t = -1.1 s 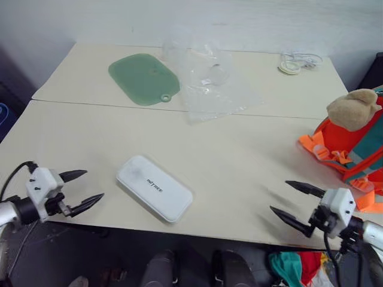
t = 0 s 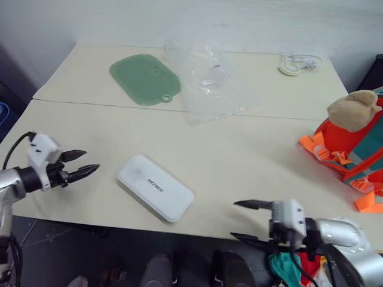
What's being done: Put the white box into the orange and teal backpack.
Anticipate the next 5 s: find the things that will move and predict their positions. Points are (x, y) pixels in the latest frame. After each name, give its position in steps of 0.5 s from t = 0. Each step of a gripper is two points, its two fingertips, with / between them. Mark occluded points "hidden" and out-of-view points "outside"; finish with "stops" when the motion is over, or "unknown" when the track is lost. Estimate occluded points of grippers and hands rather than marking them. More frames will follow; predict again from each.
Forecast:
white box: (155, 188) (155, 188) (172, 196) (193, 183) (193, 183) (193, 183) (183, 178) (172, 176) (171, 181) (160, 171) (138, 158)
orange and teal backpack: (368, 146) (368, 146) (368, 146) (368, 146) (368, 146) (368, 146) (368, 146) (368, 146) (366, 144) (357, 133) (332, 125)
tan plush keychain: (352, 109) (348, 108) (345, 107) (352, 109) (348, 108) (348, 108) (349, 109) (350, 109) (346, 107) (329, 101) (293, 105)
left gripper: (87, 152)/(100, 165) (121, 166)/(122, 168) (135, 180)/(135, 183) (154, 178)/(156, 181) (141, 178)/(138, 179) (172, 171)/(166, 181) (170, 174)/(167, 179) (161, 177)/(158, 178) (158, 186)/(157, 182) (149, 177)/(148, 173) (130, 165)/(128, 161)
right gripper: (233, 203)/(230, 233) (206, 221)/(205, 223) (210, 213)/(209, 215) (233, 191)/(233, 193) (239, 186)/(239, 187) (233, 187)/(233, 188) (259, 180)/(253, 188) (311, 177)/(295, 190) (369, 163)/(341, 174) (329, 126)/(308, 135) (290, 132)/(284, 135)

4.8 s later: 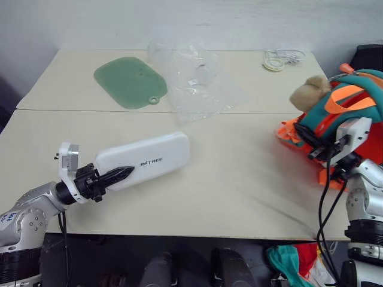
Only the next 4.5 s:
white box: (143, 161) (132, 154) (120, 147) (164, 132) (201, 134) (254, 126) hidden hidden hidden hidden
orange and teal backpack: (348, 122) (307, 130) (266, 139) (270, 141) (271, 142) (271, 136) (268, 137) (267, 134) (263, 134) (258, 130)
tan plush keychain: (310, 94) (267, 121) (224, 148) (218, 153) (210, 158) (207, 141) (205, 144) (213, 144) (195, 130) (181, 141)
left gripper: (135, 167)/(133, 164) (124, 161)/(121, 157) (113, 154)/(110, 150) (153, 142)/(151, 134) (186, 144)/(186, 132) (228, 132)/(229, 117) (205, 145)/(204, 112) (210, 156)/(209, 123) (190, 134)/(188, 121) (178, 141)/(177, 136)
right gripper: (301, 121)/(294, 123) (274, 149)/(269, 153) (247, 176)/(245, 182) (243, 177)/(241, 184) (239, 176)/(238, 183) (238, 173)/(236, 179) (236, 170)/(233, 176) (236, 168)/(233, 172) (235, 166)/(232, 171) (238, 158)/(235, 163)

